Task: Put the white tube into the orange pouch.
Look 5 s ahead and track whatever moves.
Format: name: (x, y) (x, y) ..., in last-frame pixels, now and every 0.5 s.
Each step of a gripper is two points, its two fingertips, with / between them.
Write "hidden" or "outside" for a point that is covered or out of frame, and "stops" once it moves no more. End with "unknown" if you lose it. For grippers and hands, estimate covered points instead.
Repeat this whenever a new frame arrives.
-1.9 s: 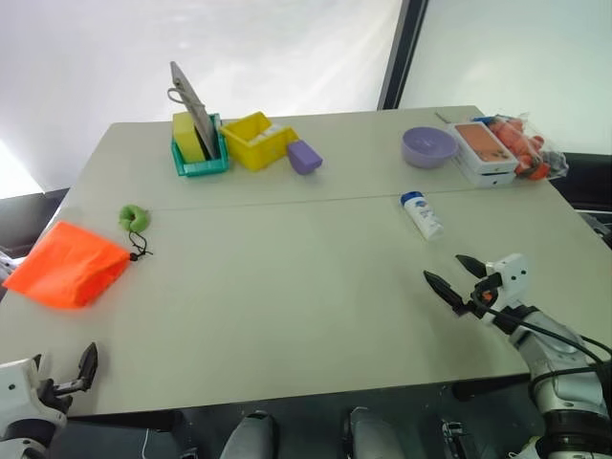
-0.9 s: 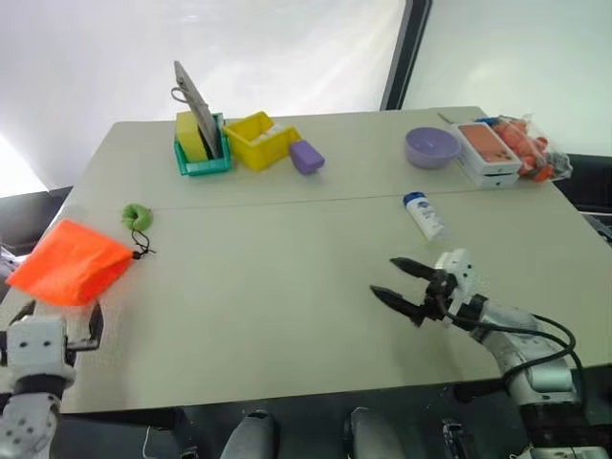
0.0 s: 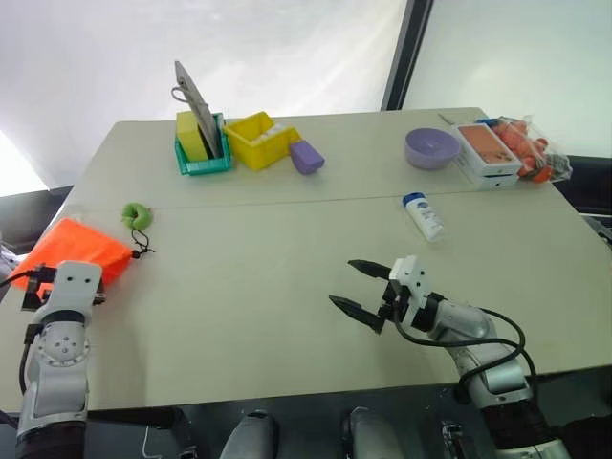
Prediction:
orange drawstring pouch: (74, 259) (151, 250) (228, 241) (269, 243) (261, 249) (260, 250) (263, 249) (265, 249) (267, 246) (261, 246) (258, 248)
white tube with blue cap: (422, 215) (422, 215) (422, 215) (421, 215) (420, 214) (394, 231) (352, 258) (309, 285) (295, 260) hidden (273, 273)
green drawstring ring: (134, 218) hidden hidden (300, 227) (300, 228) (301, 228) (301, 228) (302, 228) (300, 228) (299, 228) (301, 241)
left gripper: (43, 265)/(98, 273) (134, 252)/(171, 259) (225, 240)/(243, 245) (269, 243)/(276, 248) (254, 258)/(260, 264) (256, 261)/(263, 267) (264, 262)/(269, 266) (272, 262)/(275, 265) (282, 264)/(286, 267) (282, 272)/(286, 275) (254, 273)/(258, 276)
right gripper: (329, 296)/(347, 262) (355, 275)/(379, 247) (381, 254)/(412, 232) (404, 236)/(437, 222) (407, 224)/(432, 216) (387, 239)/(408, 231) (349, 270)/(369, 256) (312, 301)/(331, 282) (294, 274)/(307, 255) (281, 261)/(291, 247) (277, 291)/(295, 259)

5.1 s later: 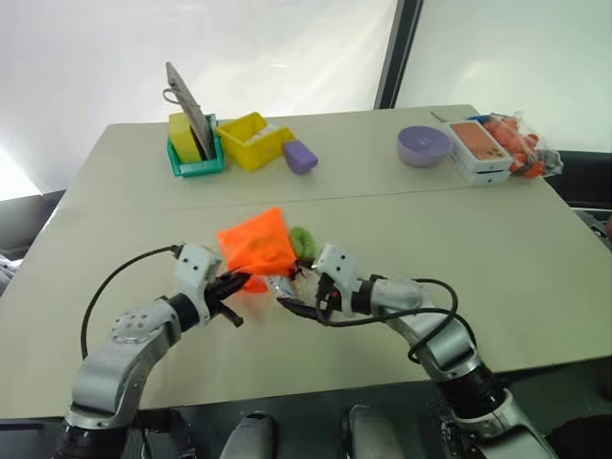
orange drawstring pouch: (257, 249) (257, 249) (254, 251) (251, 253) (248, 255) (256, 261) (256, 261) (255, 261) (263, 267) (277, 267) (275, 268)
green drawstring ring: (301, 244) (299, 248) (298, 247) (297, 246) (296, 246) (300, 250) (302, 250) (303, 250) (343, 251) (367, 206) (342, 203)
left gripper: (247, 273)/(251, 275) (243, 272)/(247, 274) (242, 279)/(245, 282) (240, 288)/(244, 290) (239, 296)/(242, 299) (231, 298)/(236, 304) (229, 293)/(236, 301) (227, 287)/(235, 298) (218, 271)/(243, 284) (246, 246)/(267, 263) (302, 236)/(315, 269)
right gripper: (276, 299)/(296, 262) (288, 307)/(294, 294) (280, 306)/(282, 302) (270, 296)/(272, 291) (259, 286)/(262, 281) (278, 278)/(280, 274) (287, 270)/(291, 266) (297, 261)/(301, 257) (339, 263)/(344, 259) (363, 224)/(368, 219) (339, 223)/(343, 218)

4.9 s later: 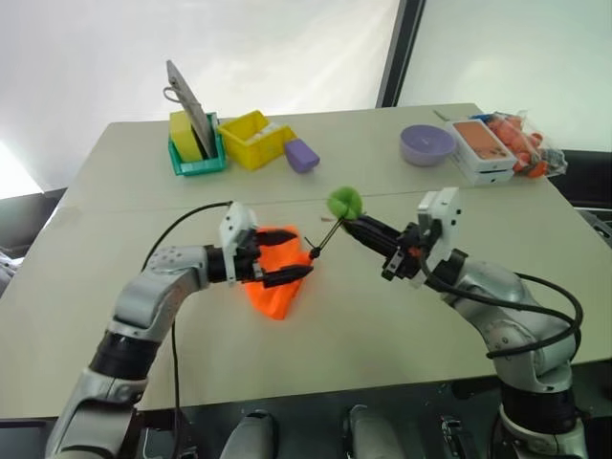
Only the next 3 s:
green drawstring ring: (344, 203) (334, 204) (333, 206) (332, 207) (342, 207) (380, 209) (352, 240)
left gripper: (297, 235)/(314, 268) (318, 240)/(322, 273) (320, 246)/(322, 270) (321, 253)/(322, 267) (317, 260)/(318, 268) (295, 268)/(298, 279) (267, 236)/(281, 262)
right gripper: (341, 223)/(345, 218) (331, 224)/(335, 219) (330, 225)/(334, 220) (329, 227)/(333, 222) (338, 225)/(342, 221) (376, 220)/(383, 215) (377, 239)/(395, 228)

